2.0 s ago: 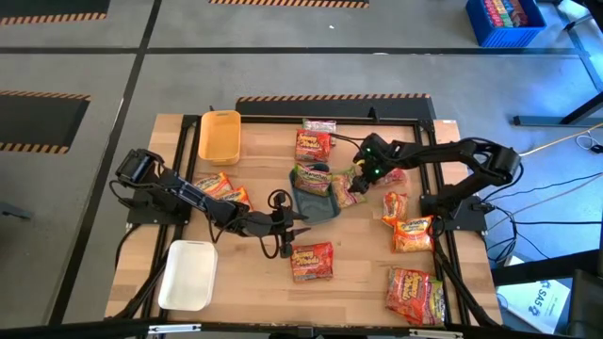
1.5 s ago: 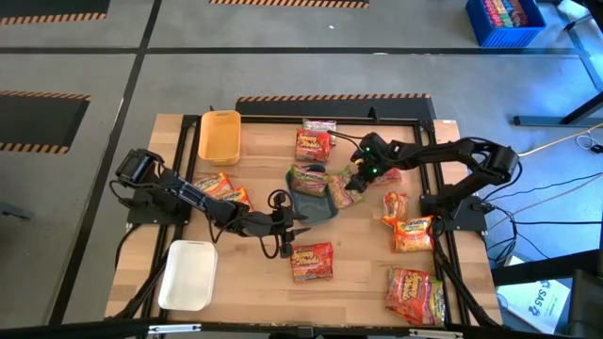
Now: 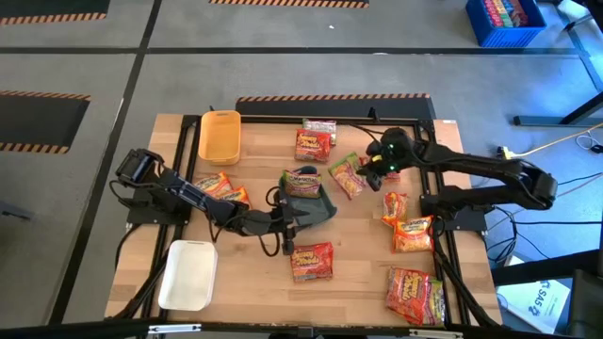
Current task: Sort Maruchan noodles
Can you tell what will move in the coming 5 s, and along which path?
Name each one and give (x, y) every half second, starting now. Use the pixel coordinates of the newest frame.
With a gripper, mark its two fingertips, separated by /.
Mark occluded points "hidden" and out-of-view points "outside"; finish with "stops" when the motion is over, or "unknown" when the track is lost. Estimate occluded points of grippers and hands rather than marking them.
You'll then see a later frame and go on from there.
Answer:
green and pink noodle packet: (350, 175) (342, 185) (336, 194) (329, 201) (328, 202) (326, 202) (318, 201) (313, 212) (313, 210) stops
robot's left gripper: (310, 214)/(312, 223) (311, 203)/(315, 217) (320, 200)/(325, 218) (317, 187)/(324, 203) (322, 196)/(328, 212) (323, 198)/(326, 208) (310, 197)/(313, 206) (303, 211)/(306, 220) (309, 209)/(312, 219) (311, 205)/(313, 215) (312, 203)/(315, 213)
robot's right gripper: (357, 173)/(357, 173) (349, 181)/(349, 181) (346, 190)/(346, 190) (338, 198)/(338, 198) (337, 197)/(337, 196) (335, 199)/(335, 198) (343, 198)/(344, 188) (335, 219)/(331, 197) (325, 216)/(323, 197) (324, 218)/(321, 199) (320, 218)/(318, 200)

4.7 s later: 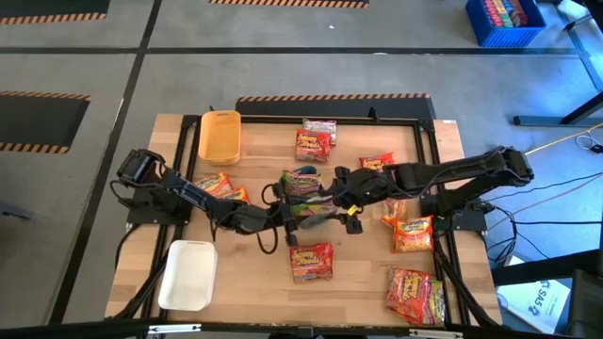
robot's left gripper: (311, 202)/(314, 212) (312, 203)/(315, 213) (313, 206)/(314, 213) (315, 211)/(317, 223) (318, 211)/(322, 225) (319, 211)/(323, 224) (316, 207)/(320, 219) (316, 207)/(318, 213) (316, 207)/(318, 213) (315, 206)/(317, 211) (312, 207)/(313, 212)
robot's right gripper: (325, 218)/(322, 199) (318, 218)/(316, 199) (326, 213)/(323, 194) (343, 214)/(343, 196) stops

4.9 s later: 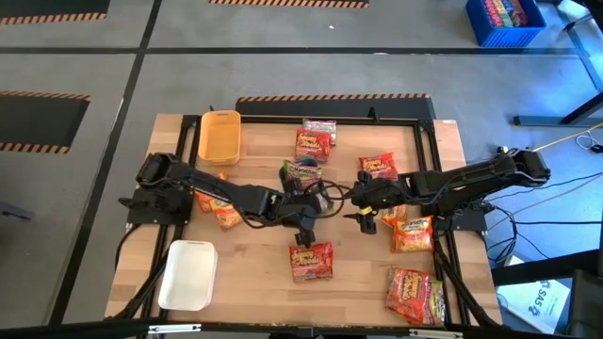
green and pink noodle packet: (314, 200) (315, 200) (318, 202) (319, 203) (316, 201) (311, 187) (305, 180) (305, 181) (304, 184) stops
robot's left gripper: (314, 206)/(315, 212) (312, 206)/(313, 211) (321, 210)/(322, 215) (324, 211)/(325, 216) (313, 198)/(315, 209) (273, 198)/(277, 208) (285, 216)/(288, 226) stops
robot's right gripper: (343, 216)/(343, 198) (331, 216)/(329, 197) (328, 219)/(325, 200) (324, 217)/(322, 201) (323, 209)/(323, 204) (318, 195)/(318, 190) (309, 185)/(309, 180) (311, 189)/(312, 185) (306, 190)/(307, 180) (302, 182)/(304, 171) (314, 180)/(315, 169)

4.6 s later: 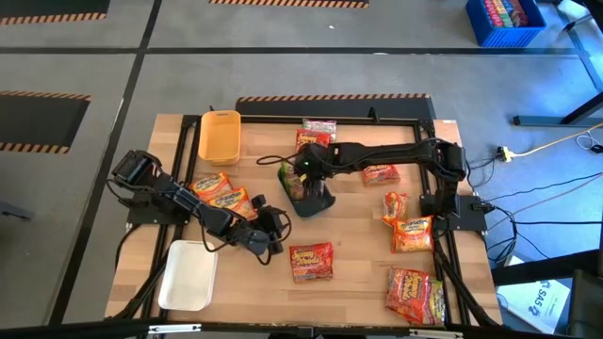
robot's left gripper: (287, 213)/(290, 222) (288, 213)/(291, 223) (292, 211)/(296, 220) (296, 216)/(300, 226) (289, 214)/(293, 223) (270, 201)/(276, 208) (271, 202)/(277, 211) (275, 193)/(281, 202) (276, 190)/(281, 198) (277, 195)/(283, 203) (279, 194)/(285, 202)
robot's right gripper: (302, 182)/(304, 171) (322, 182)/(323, 172) (362, 215)/(362, 204) (372, 209)/(376, 200) (341, 197)/(346, 189) (323, 202)/(327, 193) (338, 160)/(343, 151) (337, 137)/(342, 131) (317, 146)/(318, 144) (326, 133)/(326, 132) (328, 136)/(328, 135)

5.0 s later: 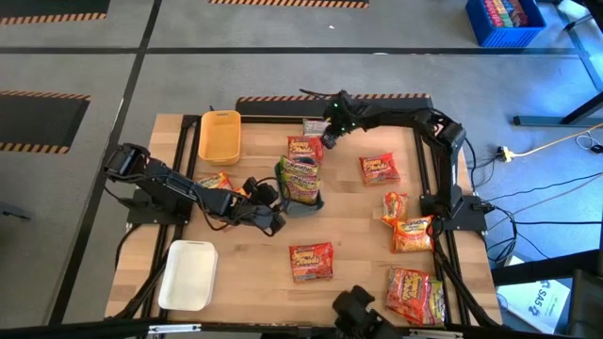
dark teal plastic container: (299, 186) (297, 188) (294, 191) (292, 193) (291, 193) (292, 186) (295, 170) (298, 153) (300, 143) stops
green and pink noodle packet: (299, 172) (295, 175) (290, 178) (289, 179) (288, 179) (291, 172) (296, 156) (302, 139) (305, 129) stops
green and pink noodle packet: (301, 187) (299, 189) (296, 192) (294, 194) (293, 194) (294, 187) (297, 171) (301, 155) (302, 145) stops
silver and pink noodle packet: (319, 132) (336, 157) (342, 184) (345, 208) (346, 219) (345, 220) (345, 221) (346, 221) (344, 221) (338, 221) (332, 223)
red Saucy Noods packet: (305, 151) (313, 156) (319, 165) (324, 178) (329, 184) stops
robot's left gripper: (279, 194)/(285, 202) (279, 199)/(285, 207) (280, 200)/(285, 208) (280, 211)/(284, 221) (291, 236)/(293, 246) (289, 215)/(294, 223) (287, 190)/(293, 198) (287, 165)/(293, 171) (303, 214)/(305, 223) (302, 235)/(304, 243) (305, 241)/(307, 250)
robot's right gripper: (328, 136)/(328, 135) (345, 168)/(346, 167) (347, 191)/(347, 189) (345, 213)/(345, 211) (341, 238)/(341, 236) (343, 233)/(343, 231) (340, 233)/(340, 232) (339, 228)/(339, 226) (357, 224)/(357, 222) (347, 236)/(347, 234) (324, 232)/(324, 230)

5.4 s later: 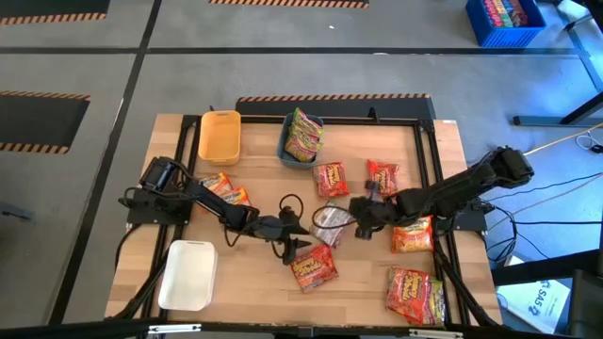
silver and pink noodle packet: (331, 224) (327, 224) (319, 228) stops
robot's left gripper: (310, 234)/(311, 243) (301, 222)/(304, 231) (290, 218)/(294, 227) (294, 226)/(296, 236) (299, 212)/(302, 221) (298, 215)/(301, 225) (301, 218)/(303, 227) (302, 216)/(305, 225) stops
robot's right gripper: (351, 209)/(352, 207) (348, 224)/(350, 215) (338, 235)/(338, 220) (339, 236)/(339, 220) (339, 235)/(340, 219) (341, 238)/(341, 222) (335, 242)/(334, 226) (329, 249)/(326, 234) (327, 250)/(323, 234) (327, 251)/(323, 235) (327, 245)/(325, 230)

